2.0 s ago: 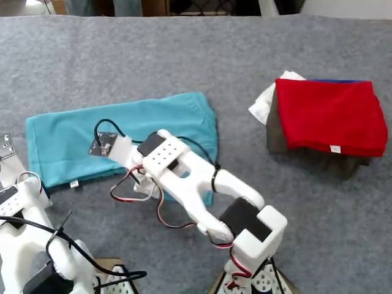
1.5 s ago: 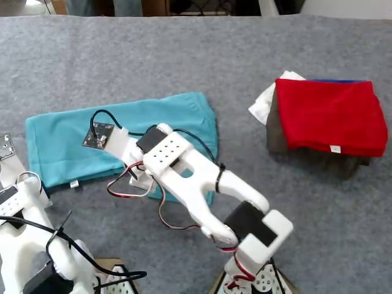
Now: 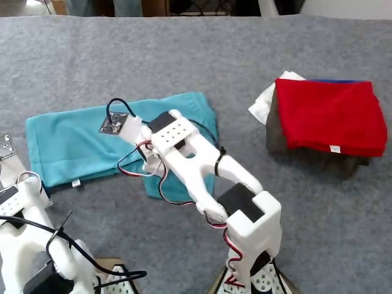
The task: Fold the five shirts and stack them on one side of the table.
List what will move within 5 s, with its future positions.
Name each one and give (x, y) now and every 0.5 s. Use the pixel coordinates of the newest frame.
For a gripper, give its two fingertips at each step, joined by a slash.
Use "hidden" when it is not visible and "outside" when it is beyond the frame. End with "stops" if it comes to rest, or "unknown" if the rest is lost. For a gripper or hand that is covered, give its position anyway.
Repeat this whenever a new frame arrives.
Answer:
right gripper: (149, 165)/(155, 162) (141, 177)/(147, 173) (145, 171)/(151, 167) (153, 191)/(158, 188) (174, 192)/(180, 188) (179, 194)/(185, 191) (181, 201)/(187, 197) (181, 201)/(187, 197) (194, 198)/(200, 194) stops

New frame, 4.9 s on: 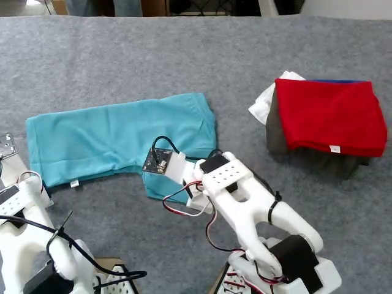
right gripper: (194, 200)/(200, 197) (194, 200)/(200, 197) (194, 195)/(200, 192) (197, 192)/(203, 188) (199, 192)/(205, 189) (184, 199)/(190, 196) (185, 201)/(192, 197) (212, 194)/(219, 190) (186, 199)/(193, 195) (170, 202)/(178, 198) (172, 197)/(181, 192)

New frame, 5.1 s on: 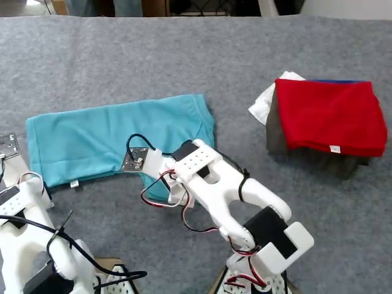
left gripper: (51, 199)/(44, 204) (51, 199)/(44, 204) (51, 199)/(44, 204) (51, 199)/(44, 204) (51, 199)/(44, 204) (51, 199)/(44, 204) (45, 195)/(38, 200) (38, 190)/(31, 196) (33, 187)/(26, 193) (33, 190)/(26, 195) (33, 193)/(26, 198)
right gripper: (173, 195)/(181, 190) (173, 200)/(181, 195) (176, 198)/(179, 195) (177, 196)/(181, 194) (179, 165)/(183, 163) (171, 134)/(175, 132) (164, 133)/(168, 130) (156, 131)/(162, 128) (150, 131)/(156, 128) (149, 135)/(155, 131) (149, 138)/(155, 134)

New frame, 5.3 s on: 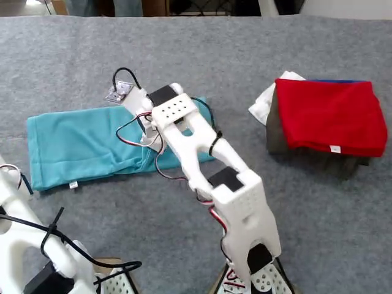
turquoise shirt: (122, 140) (122, 140) (121, 141) (121, 140) (121, 139) (122, 139) (126, 140) (124, 140) (140, 138) (155, 136) (166, 134)
left gripper: (32, 194)/(26, 199) (35, 197)/(28, 202) (37, 199)/(31, 203) (37, 174)/(28, 180) (40, 159)/(27, 167) (51, 159)/(28, 168) (50, 158)/(47, 160) (43, 137)/(40, 140) (99, 133)/(95, 135) (155, 128)/(151, 129) (201, 129)/(197, 129)
right gripper: (148, 140)/(154, 137) (142, 135)/(148, 132) (135, 145)/(141, 141) (157, 126)/(163, 123) (170, 117)/(176, 113) (170, 121)/(176, 117) (170, 121)/(176, 117) (183, 102)/(189, 99) (233, 84)/(239, 83) (283, 67)/(290, 67) (314, 56)/(320, 57)

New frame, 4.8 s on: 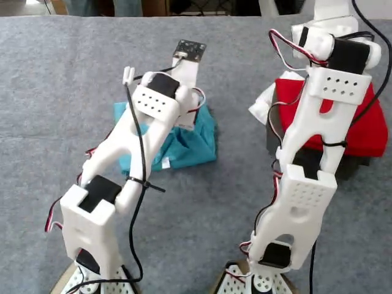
left gripper: (188, 126)/(184, 126) (205, 128)/(201, 128) (210, 126)/(202, 126) (170, 125)/(161, 126) (100, 126)/(94, 127) (70, 123)/(65, 124) (66, 122)/(61, 124) (66, 122)/(61, 124) (70, 120)/(66, 122) (70, 120)/(66, 122) (80, 118)/(75, 120)
right gripper: (314, 56)/(320, 57) (314, 56)/(320, 57) (314, 56)/(320, 57) (271, 72)/(277, 71) (199, 98)/(205, 95) (147, 130)/(153, 127) (168, 121)/(175, 117) (209, 89)/(216, 86) (165, 113)/(171, 109) (197, 105)/(203, 102) (199, 103)/(206, 100)

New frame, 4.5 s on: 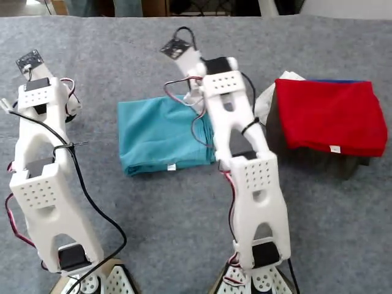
left gripper: (70, 120)/(66, 122) (80, 118)/(75, 120) (90, 116)/(85, 117) (97, 115)/(91, 116) (101, 114)/(94, 116) (121, 108)/(114, 109) (132, 106)/(123, 108) (132, 94)/(109, 101) (127, 102)/(99, 113) (128, 107)/(101, 119) (131, 110)/(103, 121)
right gripper: (197, 105)/(203, 102) (199, 103)/(206, 100) (202, 101)/(208, 98) (206, 114)/(213, 112) (212, 138)/(218, 135) (208, 143)/(215, 140) (223, 138)/(231, 135) (233, 155)/(243, 154) (221, 161)/(236, 162) (195, 150)/(216, 153) (188, 146)/(209, 150)

